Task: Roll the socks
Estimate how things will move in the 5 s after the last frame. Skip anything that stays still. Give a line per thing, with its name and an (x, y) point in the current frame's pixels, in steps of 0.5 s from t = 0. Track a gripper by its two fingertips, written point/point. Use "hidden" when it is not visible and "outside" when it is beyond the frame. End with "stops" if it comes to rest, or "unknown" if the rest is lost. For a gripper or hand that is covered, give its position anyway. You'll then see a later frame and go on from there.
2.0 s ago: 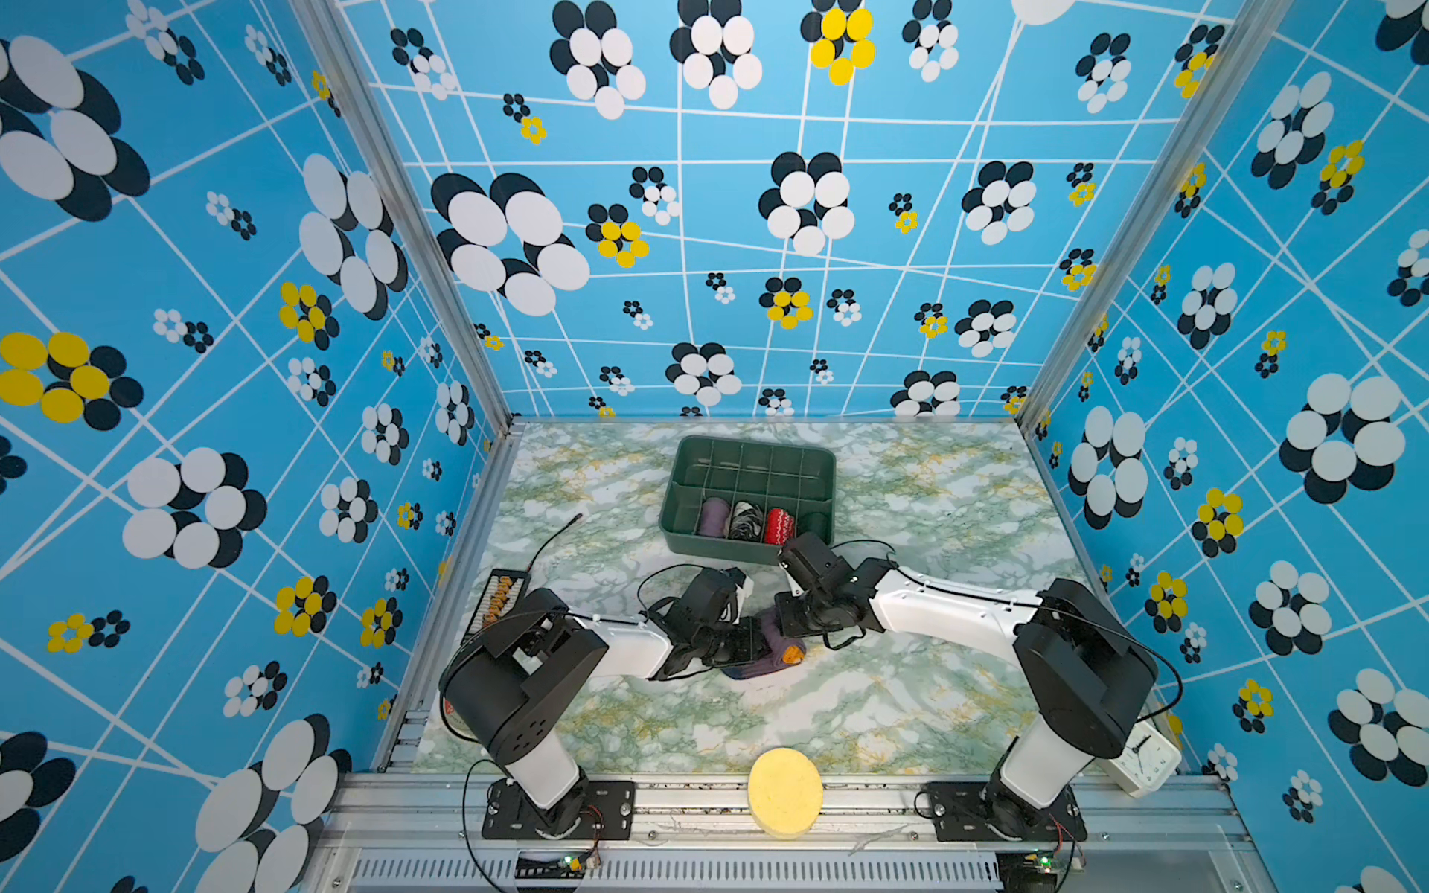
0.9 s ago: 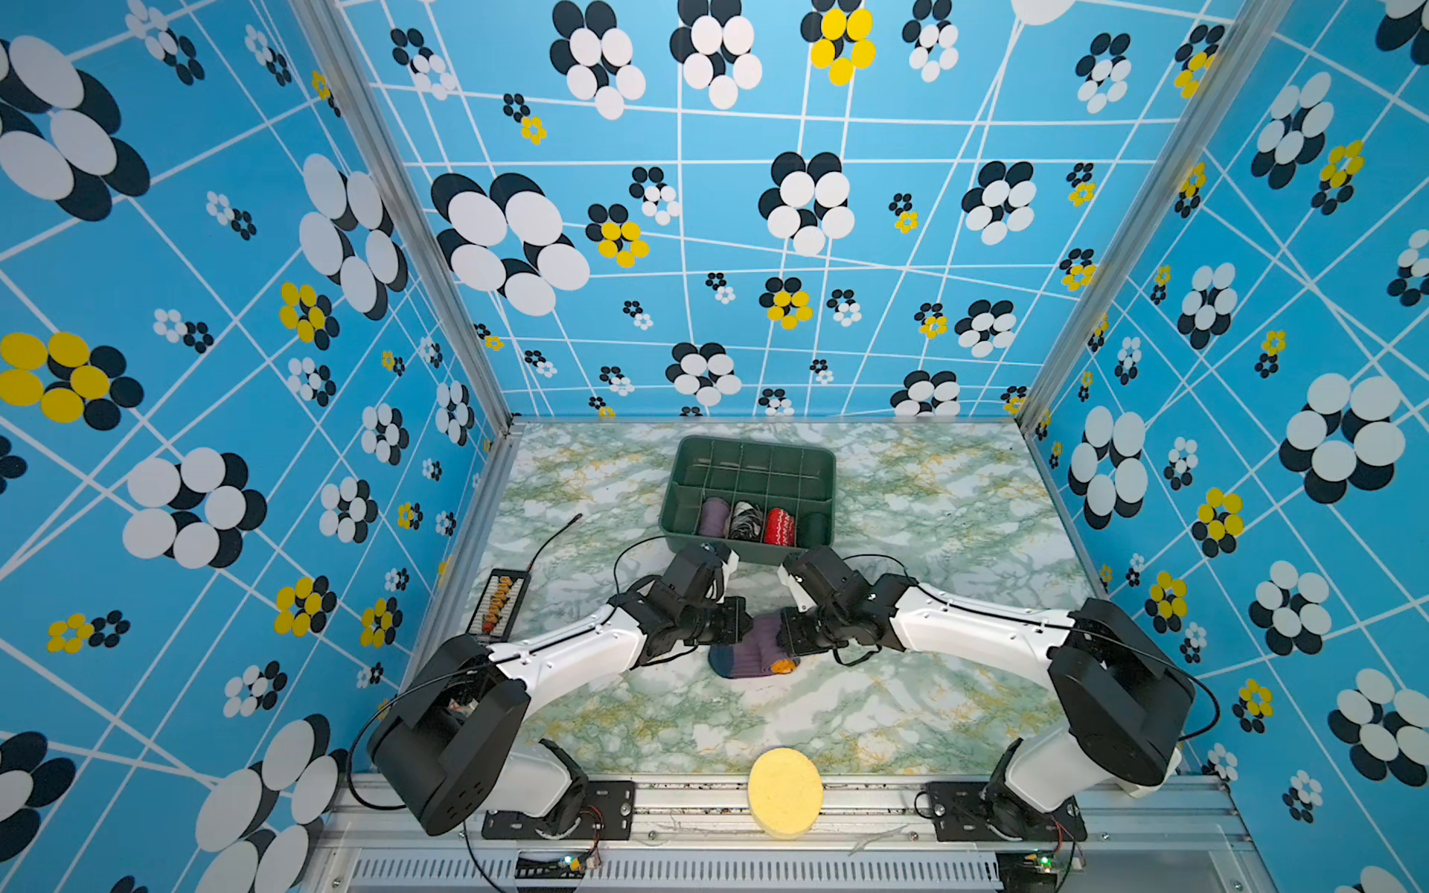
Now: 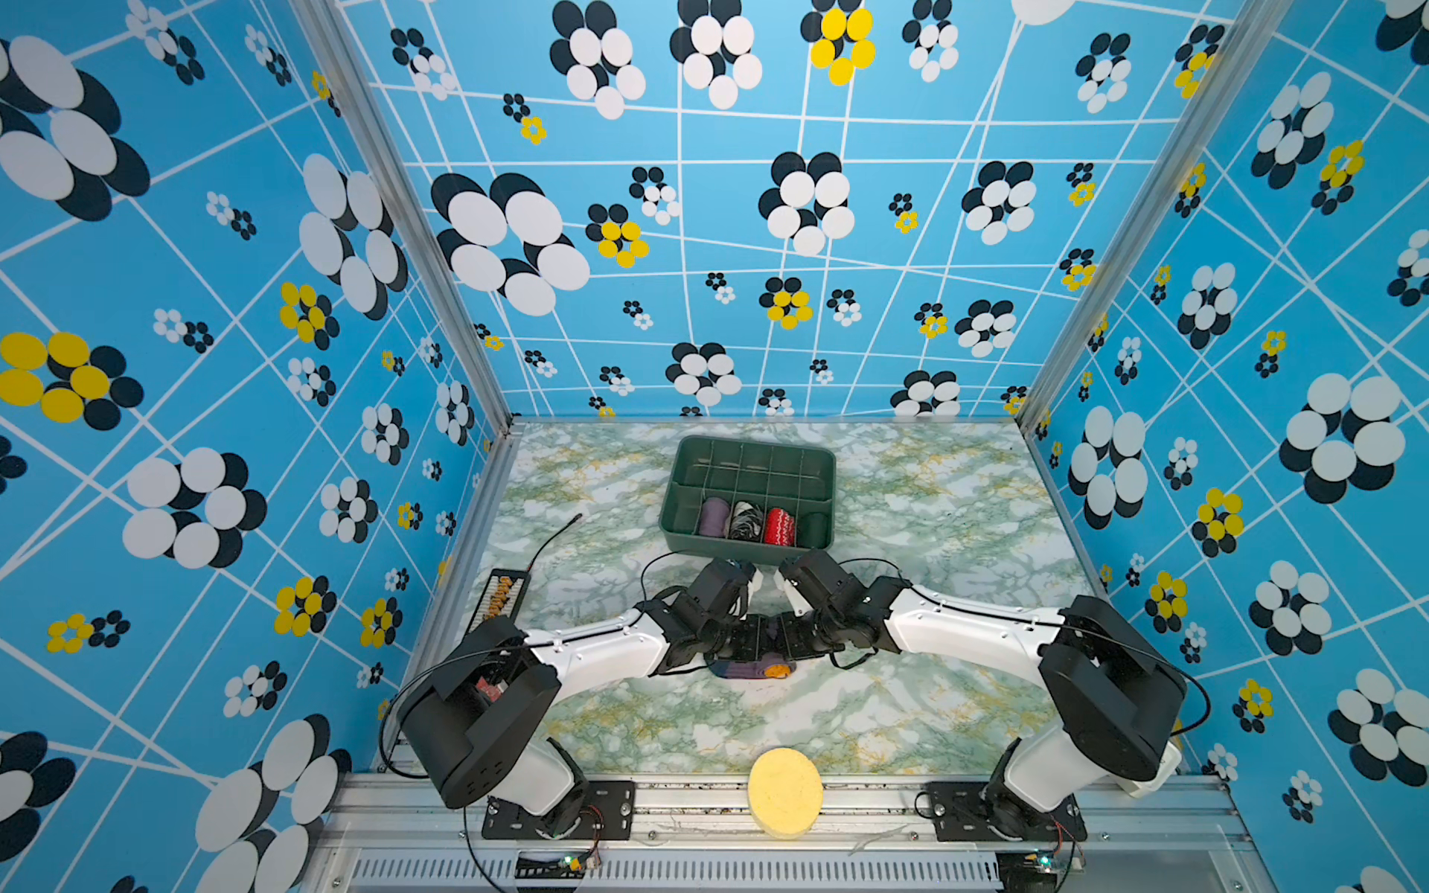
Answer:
robot's left gripper: (773, 646)/(773, 646) (770, 654)/(770, 654) (769, 653)/(769, 653) (769, 652)/(769, 652) (769, 652)/(769, 652) (770, 652)/(770, 652) (770, 651)/(770, 651) (762, 653)/(762, 653) (742, 659)/(744, 659) (720, 662)/(723, 661) (712, 656)/(715, 655)

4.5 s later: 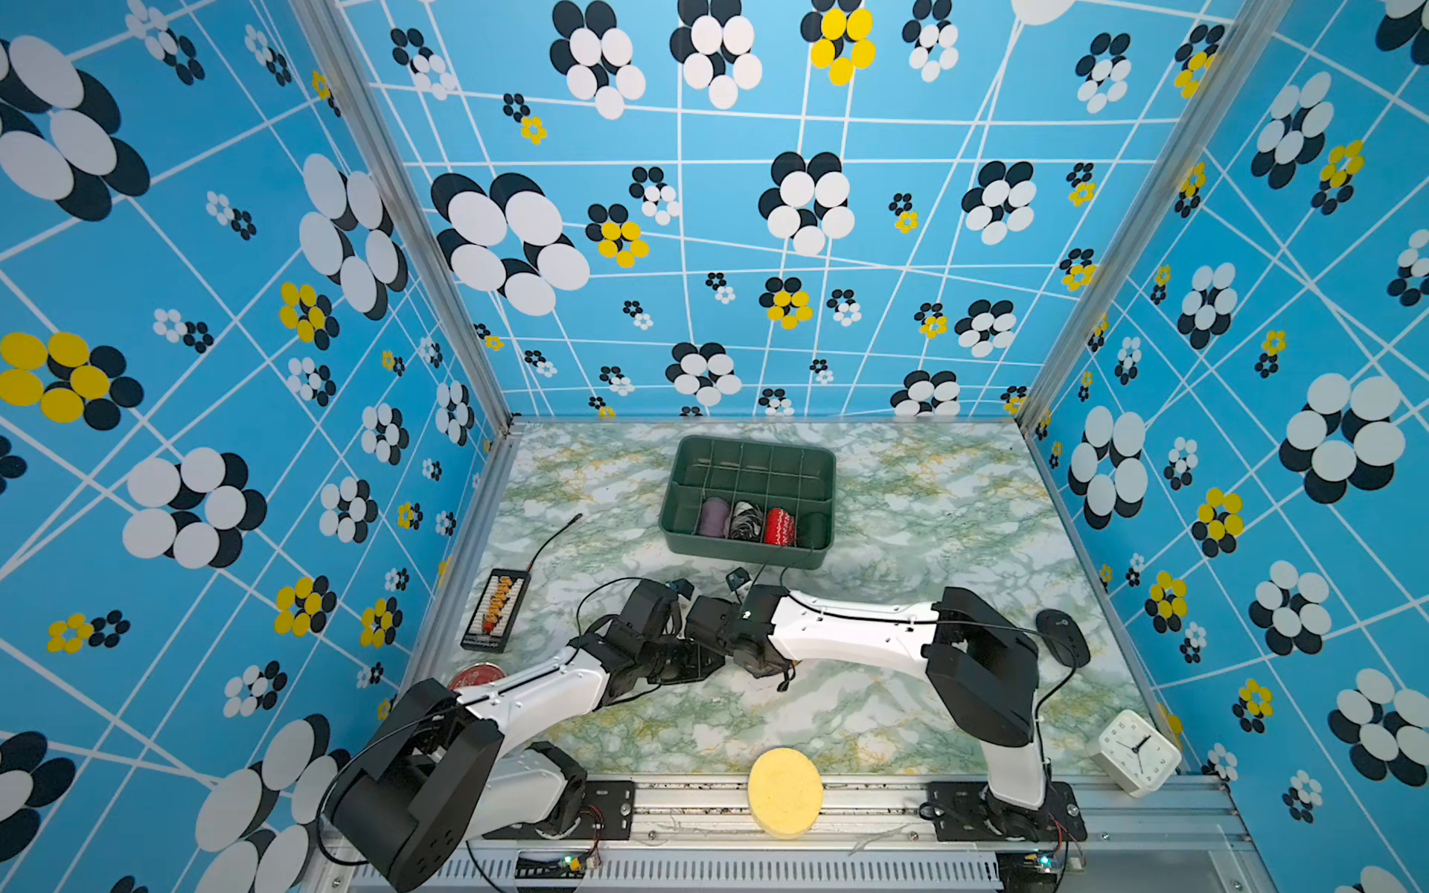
robot's left gripper: (720, 662)/(723, 661) (712, 656)/(715, 655) (704, 654)/(709, 652) (702, 652)/(706, 651) (700, 651)/(704, 650) (699, 651)/(704, 649) (696, 649)/(701, 648) (693, 645)/(697, 645) (693, 643)/(693, 643) (710, 648)/(710, 648) (716, 661)/(716, 661)
robot's right gripper: (784, 636)/(786, 634) (767, 651)/(776, 642) (759, 662)/(774, 647) (741, 668)/(761, 650) (732, 678)/(752, 660) (722, 681)/(742, 663) (715, 688)/(734, 671) (716, 688)/(724, 682) stops

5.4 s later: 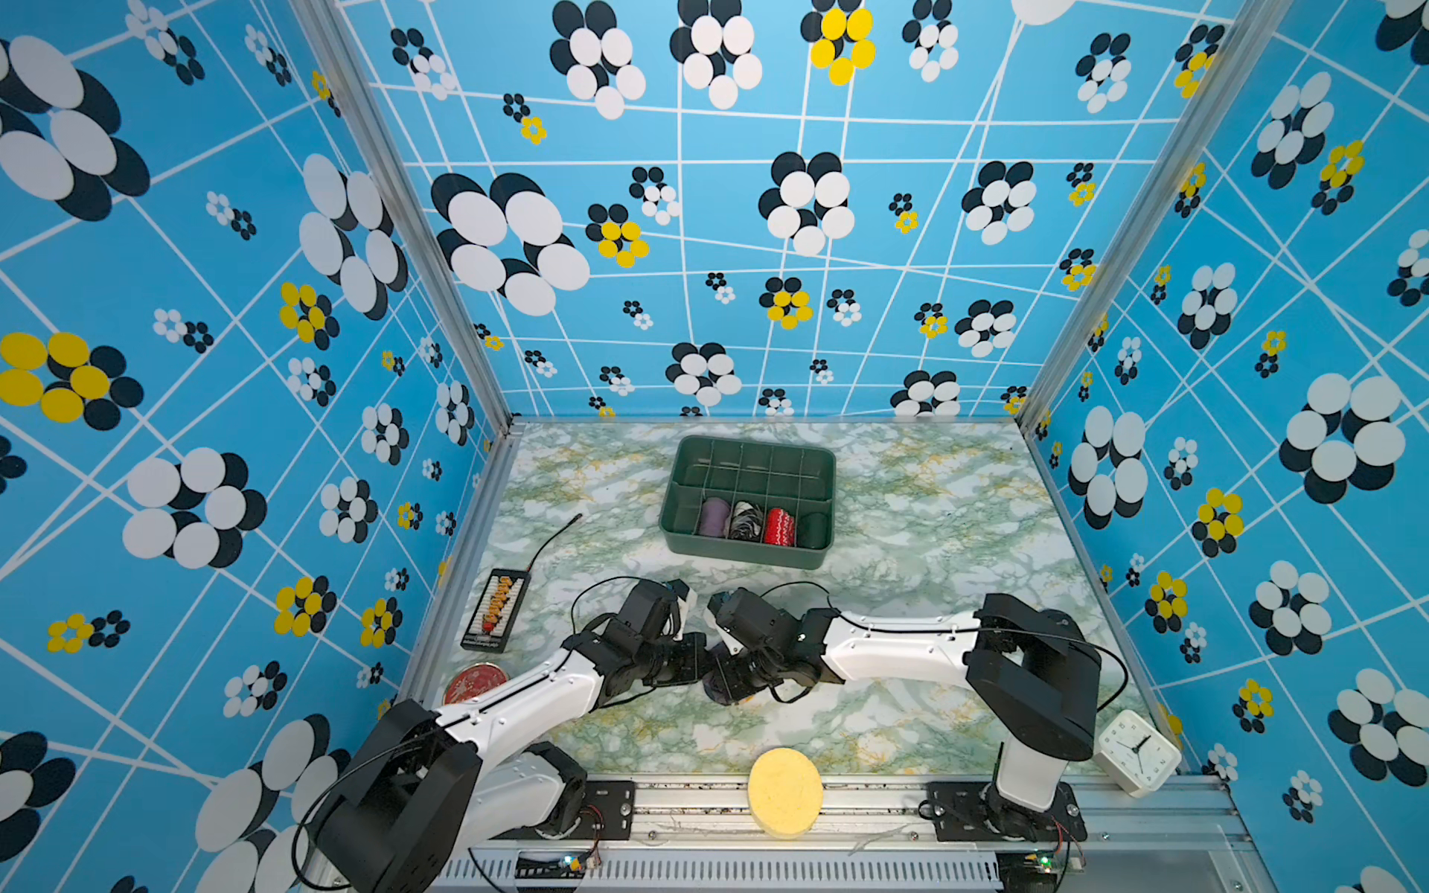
robot's right gripper: (712, 686)/(719, 683) (715, 687)/(726, 682) (723, 667)/(734, 662) (753, 640)/(774, 636) (747, 660)/(769, 657) (745, 669)/(769, 667) (739, 669)/(763, 669) stops

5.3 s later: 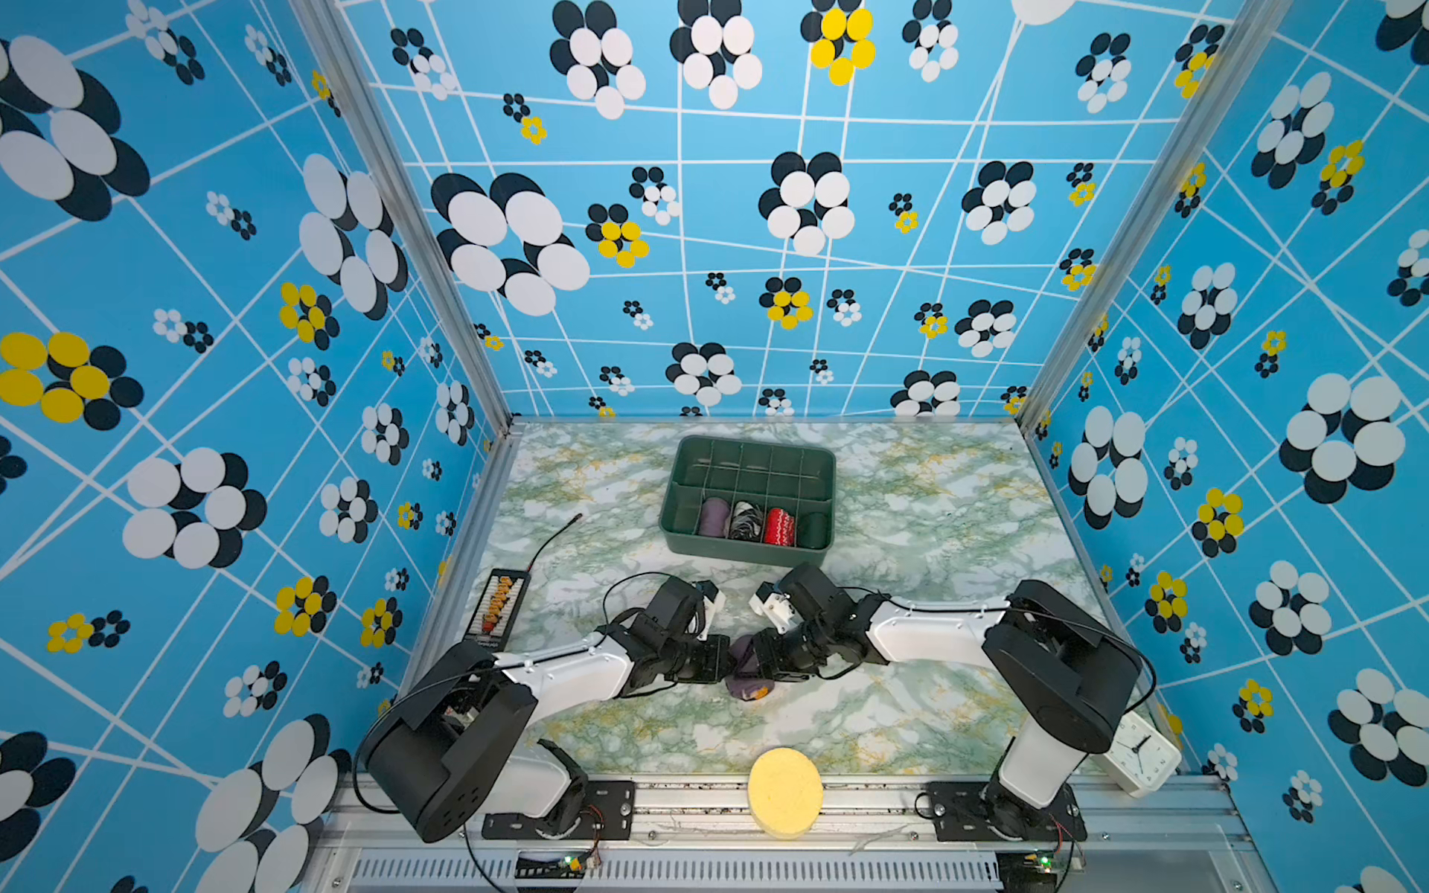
purple sock with orange patch: (750, 668) (750, 668) (757, 658) (766, 629) (756, 557) (746, 485) (753, 469) (755, 473) (755, 480) (764, 513) (775, 520)
green divided organizer tray: (748, 500) (748, 500) (748, 500) (748, 500) (748, 500) (748, 500) (748, 500) (748, 500) (764, 509) (797, 554) (793, 558)
robot's left gripper: (737, 667)/(737, 667) (737, 666)/(737, 666) (728, 656)/(732, 656) (676, 576)/(687, 574) (648, 524)/(654, 522) (657, 495)/(663, 493) (660, 488)/(667, 486) (673, 493)/(673, 493) (688, 504)/(688, 504) (715, 542)/(715, 542) (707, 562)/(708, 562)
robot's right gripper: (736, 677)/(757, 678) (745, 678)/(752, 679) (749, 677)/(757, 676) (780, 637)/(789, 636) (807, 525)/(816, 525) (747, 480)/(756, 480) (750, 477)/(758, 478) (751, 484)/(760, 485) (751, 490)/(760, 491) (761, 522)/(769, 523) (772, 526)/(780, 527)

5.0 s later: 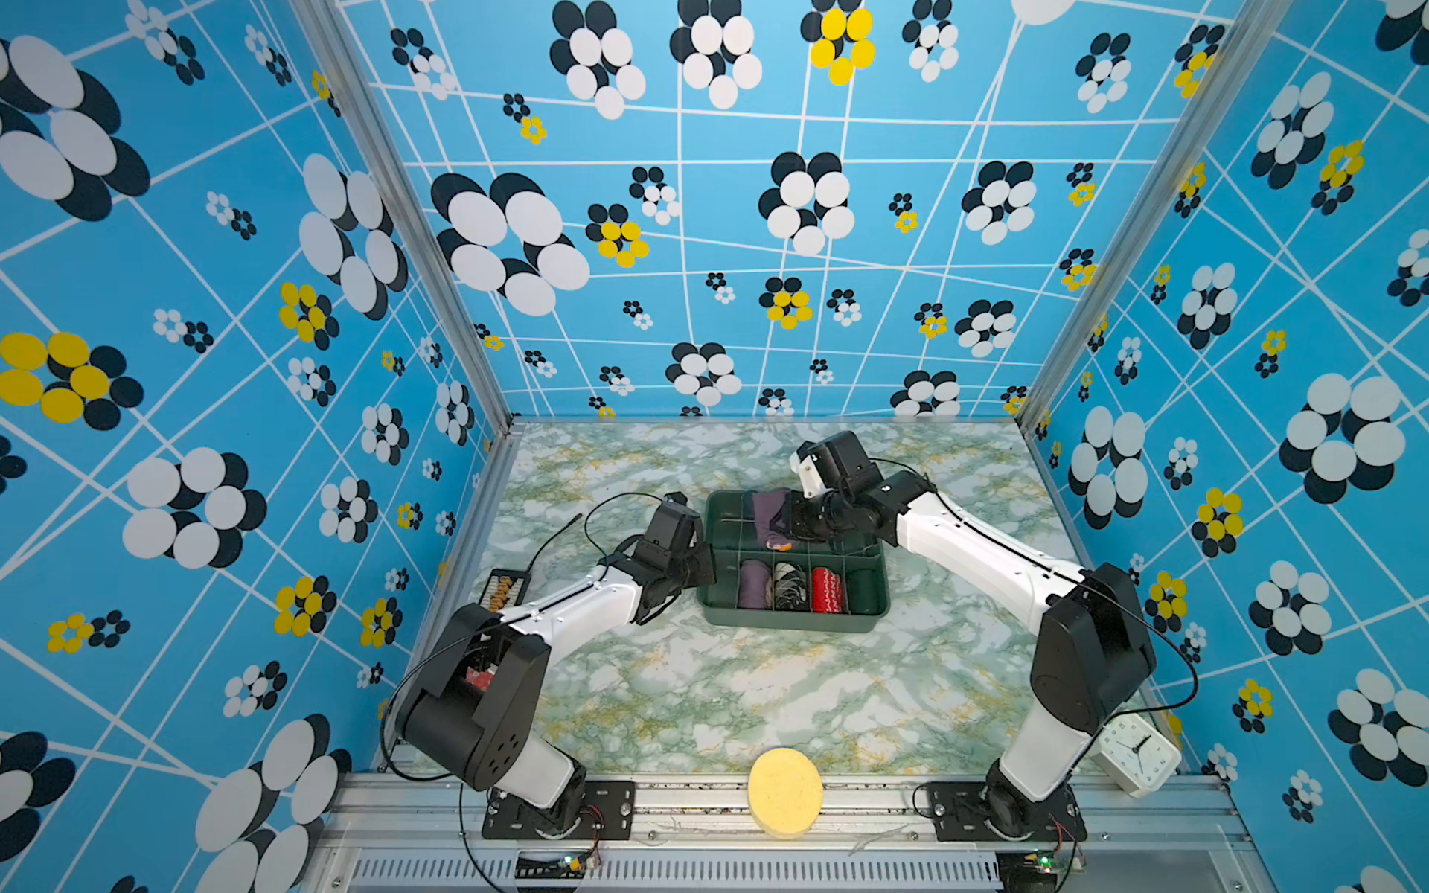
purple sock with orange patch: (775, 520) (758, 543) (739, 562) (723, 567) (728, 576) (726, 578) stops
robot's left gripper: (707, 562)/(708, 562) (681, 555)/(692, 553) (645, 558)/(657, 556) (640, 561)/(652, 558) (638, 565)/(650, 562) (636, 569)/(649, 566) stops
robot's right gripper: (772, 526)/(780, 527) (762, 544)/(771, 545) (725, 571)/(733, 573) (717, 573)/(725, 576) (723, 586)/(731, 589) (723, 585)/(732, 587) (720, 586)/(730, 587) (715, 590)/(725, 590) (708, 589)/(730, 588) (706, 584)/(732, 581) (704, 581)/(735, 578)

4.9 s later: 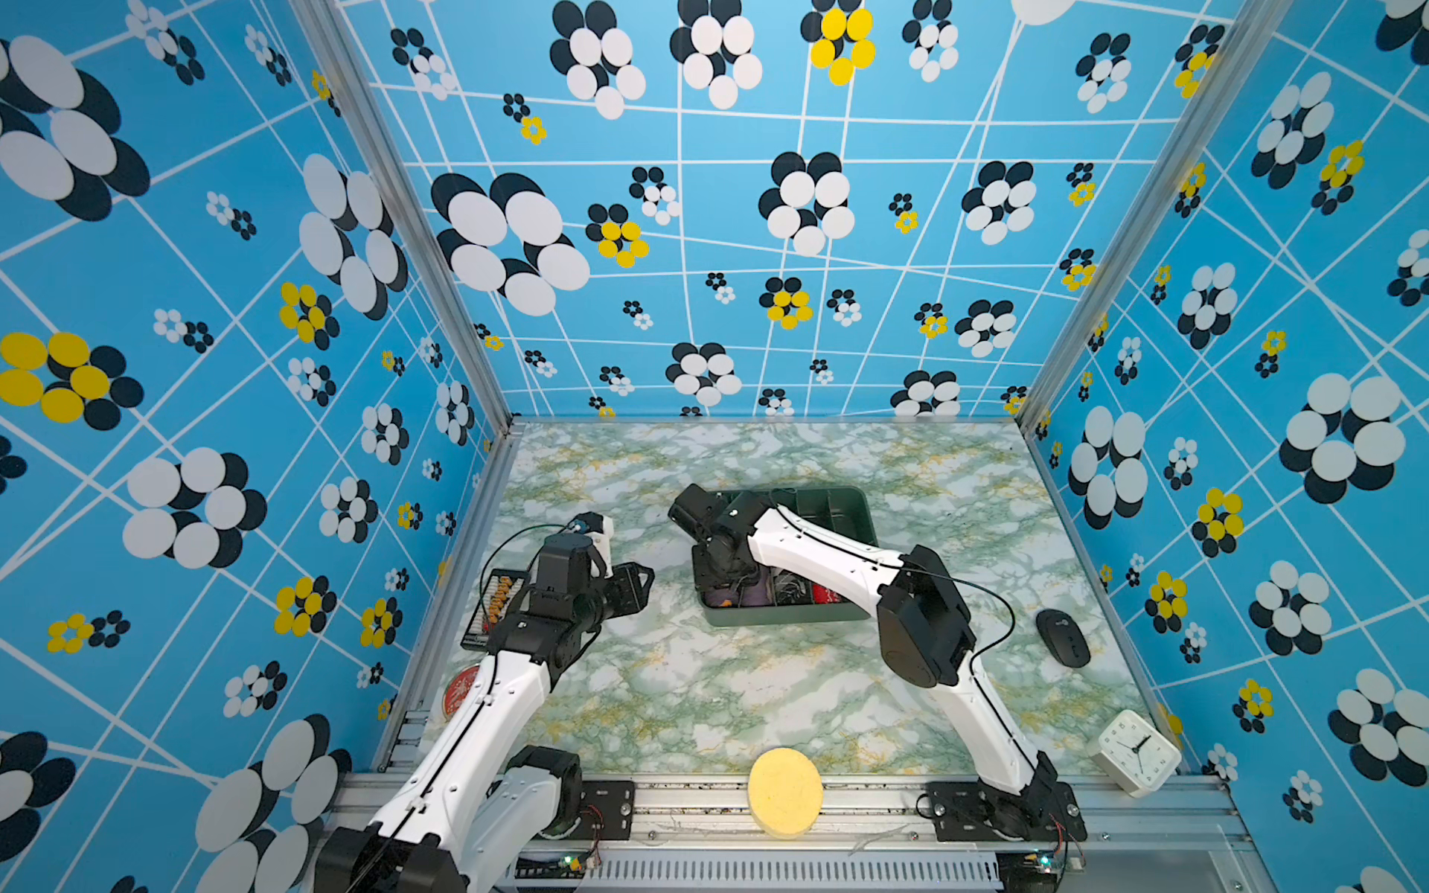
robot's left gripper: (634, 578)/(653, 573) (634, 578)/(653, 573) (633, 580)/(653, 575) (632, 585)/(653, 581) (634, 579)/(661, 574) (621, 576)/(666, 568) (589, 561)/(639, 551) (568, 558)/(621, 548) (568, 536)/(622, 533) stops
robot's right gripper: (704, 581)/(734, 578) (704, 579)/(737, 574) (704, 564)/(738, 558) (758, 537)/(792, 534) (915, 542)/(966, 558) (987, 546)/(1039, 571) (975, 542)/(1025, 564) (971, 528)/(1022, 546) (947, 534)/(1002, 547) stops

